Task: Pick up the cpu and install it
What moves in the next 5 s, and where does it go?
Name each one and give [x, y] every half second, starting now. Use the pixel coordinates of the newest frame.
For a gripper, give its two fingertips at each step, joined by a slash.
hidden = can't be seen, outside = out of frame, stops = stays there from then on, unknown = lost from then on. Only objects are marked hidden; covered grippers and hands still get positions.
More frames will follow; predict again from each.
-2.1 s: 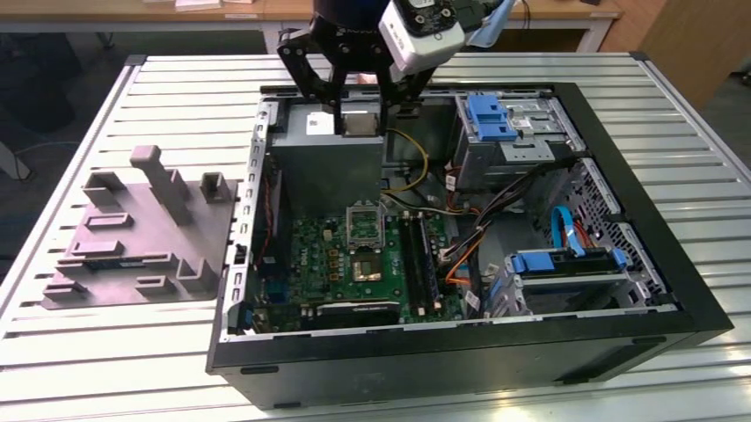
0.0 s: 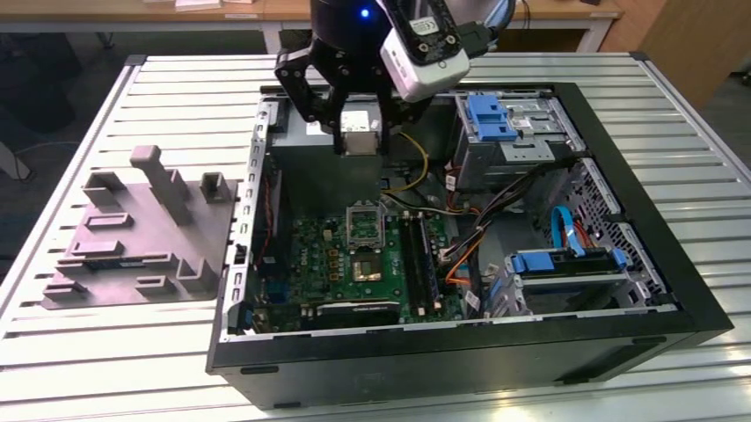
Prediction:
silver square CPU: [360, 143] [360, 148] [359, 154] [359, 158] [359, 160] [359, 161] [359, 164] [360, 168] [360, 173] [360, 177] [360, 181]
gripper: [382, 153]/[344, 153] [381, 159]/[343, 159] [381, 166]/[343, 167] [382, 168]/[343, 169] [382, 170]/[344, 171] [382, 171]/[344, 172] [382, 173]/[344, 173] [382, 179]/[344, 179] [382, 184]/[345, 184] [382, 187]/[345, 188] [382, 191]/[345, 191]

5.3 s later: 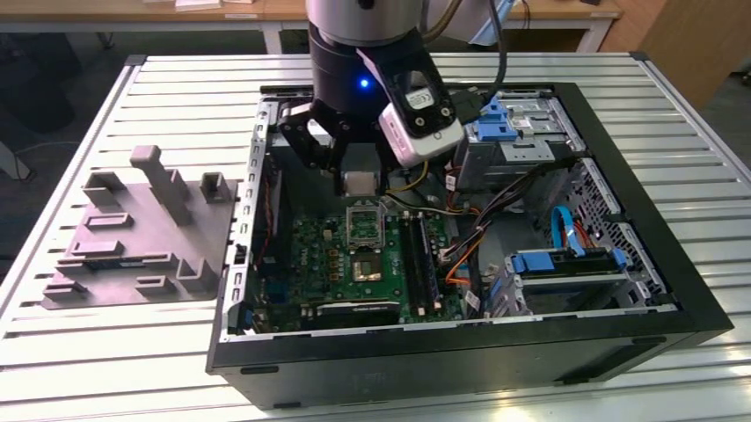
silver square CPU: [360, 183] [361, 188] [361, 192] [361, 197] [364, 202] [365, 203] [365, 203] [365, 204] [365, 206] stops
gripper: [382, 193]/[345, 194] [382, 197]/[346, 198] [381, 200]/[345, 201] [381, 204]/[346, 206] [386, 209]/[351, 211] [386, 211]/[352, 213] [386, 211]/[352, 213] [386, 212]/[352, 214] [385, 213]/[352, 215] stops

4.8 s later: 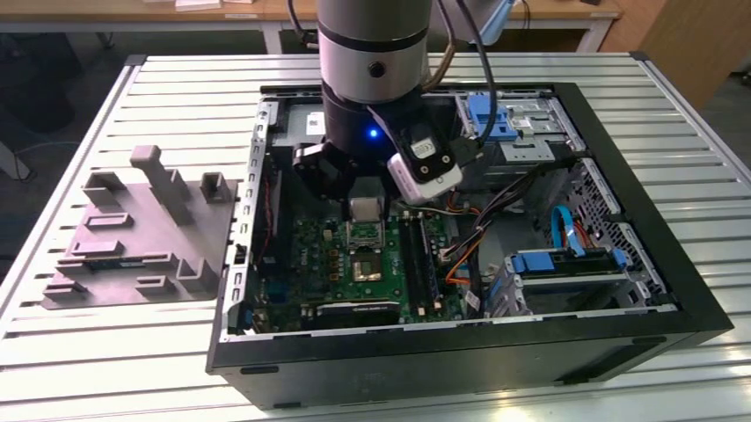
silver square CPU: [365, 209] [365, 212] [365, 214] [365, 216] [365, 218] [365, 218] [365, 220] [365, 222] stops
gripper: [385, 217]/[352, 219] [385, 220]/[352, 222] [385, 223]/[353, 225] [385, 226]/[353, 228] [385, 227]/[353, 229] [385, 227]/[353, 229] [385, 228]/[353, 230] stops

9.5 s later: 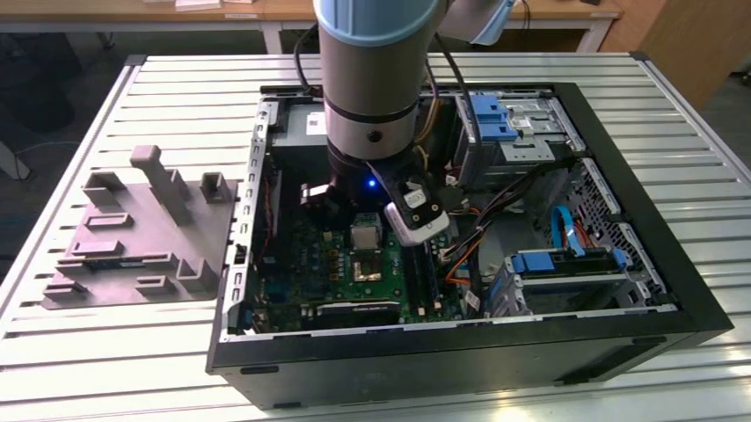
silver square CPU: [365, 238] [365, 241] [365, 244] [365, 248] [365, 251] [366, 255] [366, 258] [366, 260] stops
gripper: [384, 244]/[354, 246] [384, 244]/[354, 246] [384, 247]/[354, 249] [384, 252]/[354, 254] [384, 256]/[355, 258] [384, 260]/[356, 262] [384, 264]/[356, 266] [385, 264]/[356, 266] stops

